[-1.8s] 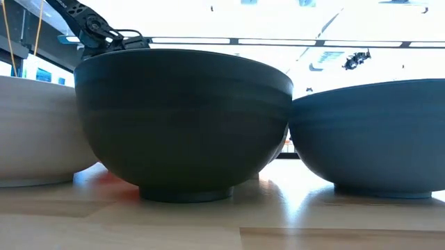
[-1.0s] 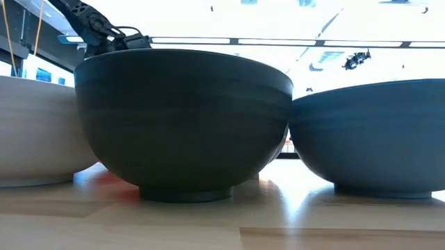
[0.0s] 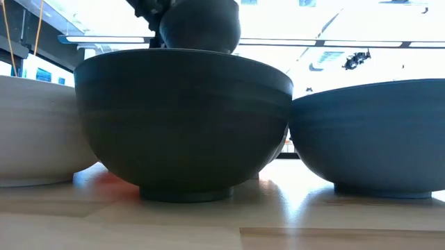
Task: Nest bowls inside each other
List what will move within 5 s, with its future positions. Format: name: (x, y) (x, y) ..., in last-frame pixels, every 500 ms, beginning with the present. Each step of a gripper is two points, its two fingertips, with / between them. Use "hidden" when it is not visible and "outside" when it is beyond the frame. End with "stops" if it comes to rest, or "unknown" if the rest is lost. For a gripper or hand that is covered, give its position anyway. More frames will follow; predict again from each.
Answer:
dark grey bowl: (200, 26) (225, 35) (241, 58) (238, 74) hidden hidden hidden hidden hidden hidden hidden
robot's left gripper: (194, 48)/(194, 48) (221, 59)/(221, 59) (228, 75)/(228, 75) (226, 84)/(226, 84) (234, 85)/(236, 83) (212, 91)/(216, 90) (202, 111)/(206, 108) (202, 126)/(205, 123) (203, 131)/(206, 128) (204, 130)/(205, 130) (208, 125)/(208, 125)
robot's right gripper: outside outside outside outside outside outside (316, 2)/(316, 4) (308, 5)/(308, 6) stops

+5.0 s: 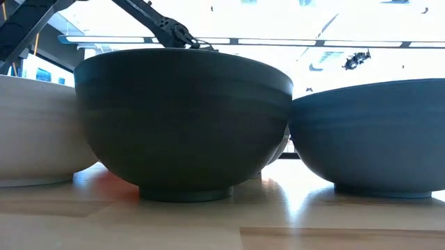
lavender bowl: hidden hidden hidden hidden (242, 46) (244, 75) stops
robot's left gripper: (208, 125)/(208, 125) (212, 83)/(212, 83) (220, 54)/(220, 54) (231, 39)/(231, 39) (238, 63)/(238, 63) (235, 88)/(235, 88) (239, 86)/(240, 84) (205, 67)/(202, 58) (173, 71)/(170, 64) (151, 100)/(150, 95) (141, 121)/(140, 117)
robot's right gripper: (308, 5)/(308, 6) (308, 5)/(308, 6) (308, 5)/(308, 6) (308, 5)/(308, 6) (311, 7)/(311, 8) (311, 7)/(311, 8) (312, 7)/(312, 9) (322, 14)/(322, 15) (320, 13)/(320, 14) (311, 6)/(311, 8) (308, 4)/(308, 5)

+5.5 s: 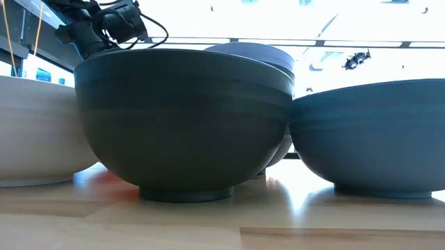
red bowl: hidden hidden hidden hidden (127, 127) (156, 59) (188, 44) (220, 42) (238, 44) (237, 53) (241, 63)
beige bowl: (28, 129) (28, 129) (25, 129) (21, 129) (10, 128) stops
robot's left gripper: (138, 124)/(138, 120) (137, 123)/(137, 120) (138, 126)/(137, 124) (137, 135)/(137, 134) (139, 131)/(139, 131) (159, 81)/(159, 81) (199, 21)/(199, 21) (237, 45)/(237, 45) (237, 68)/(237, 68) (236, 78)/(236, 78) (240, 86)/(241, 82)
robot's right gripper: (308, 4)/(308, 5) (308, 4)/(308, 5) (308, 4)/(308, 5) (308, 4)/(308, 5) (308, 4)/(308, 5) (308, 4)/(308, 5) (305, 5)/(305, 6) (306, 11)/(306, 13) (311, 15)/(311, 16) stops

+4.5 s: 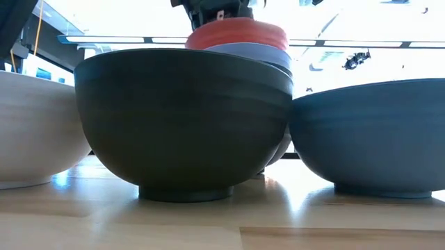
lavender bowl: (242, 77) (243, 72) (239, 73) (235, 74) stops
red bowl: (237, 53) (241, 63) (237, 64) (233, 65) stops
blue bowl: (387, 136) (387, 136) (387, 136) (387, 136) (387, 136) (387, 136) (387, 136) (387, 136) (387, 135) (384, 118) (373, 32)
robot's left gripper: (236, 78)/(236, 78) (240, 86)/(241, 82) (230, 76)/(229, 64) (185, 51)/(179, 34) outside outside outside stops
robot's right gripper: (311, 15)/(310, 16) (311, 15)/(311, 16) (313, 16)/(313, 17) (356, 44)/(354, 47) (355, 57)/(349, 70) (347, 104)/(344, 111) (357, 128)/(352, 133) (356, 141)/(354, 142) (352, 141)/(352, 141) (344, 121)/(344, 121) (348, 72)/(348, 72)

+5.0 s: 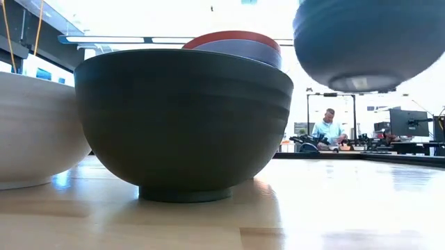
blue bowl: (373, 32) (295, 0) (247, 2) (240, 17) (234, 32) (230, 42) (229, 50) stops
robot's left gripper: outside outside (114, 19)/(108, 10) (108, 27)/(102, 19) (108, 25)/(103, 18) (107, 27)/(101, 19) (104, 35)/(98, 29) (101, 32)/(92, 22) (77, 62)/(61, 47) (63, 102)/(45, 85) (54, 125)/(36, 111)
robot's right gripper: (348, 72)/(348, 72) (299, 8)/(299, 8) (250, 33)/(250, 33) (242, 53)/(242, 53) (237, 69)/(237, 69) (238, 87)/(238, 87) (234, 85)/(234, 85) (232, 74)/(235, 82) outside/(245, 10) outside outside

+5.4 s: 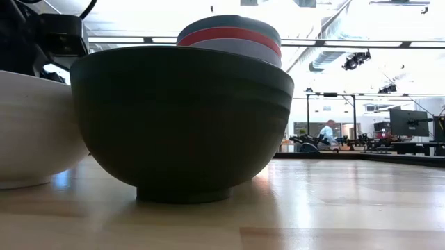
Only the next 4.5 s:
beige bowl: (8, 127) (8, 94) (45, 33) (99, 12) (155, 0) (207, 0) (224, 20) (228, 26) (230, 31) (232, 38)
robot's left gripper: (48, 122)/(44, 119) (62, 112)/(62, 112) (94, 69)/(94, 69) (127, 13)/(127, 13) (169, 2)/(169, 2) (214, 8)/(214, 8) (227, 51)/(227, 51) (230, 51)/(230, 51) (230, 51)/(230, 51) (231, 67)/(231, 67)

